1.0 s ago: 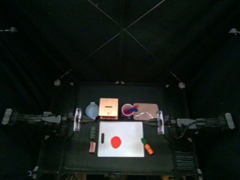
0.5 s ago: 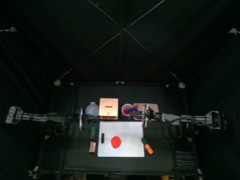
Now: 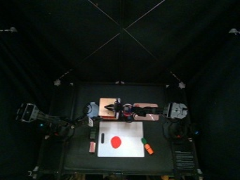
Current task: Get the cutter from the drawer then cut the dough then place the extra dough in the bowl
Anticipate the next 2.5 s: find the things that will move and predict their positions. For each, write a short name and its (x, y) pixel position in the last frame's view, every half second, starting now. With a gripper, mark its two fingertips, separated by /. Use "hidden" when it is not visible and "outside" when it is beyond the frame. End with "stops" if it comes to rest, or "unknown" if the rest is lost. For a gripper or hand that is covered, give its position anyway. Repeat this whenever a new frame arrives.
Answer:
robot's left gripper: (103, 118)/(103, 119) (108, 121)/(108, 121) (106, 120)/(109, 119) (107, 117)/(111, 115) (108, 117)/(111, 116) (109, 123)/(111, 122)

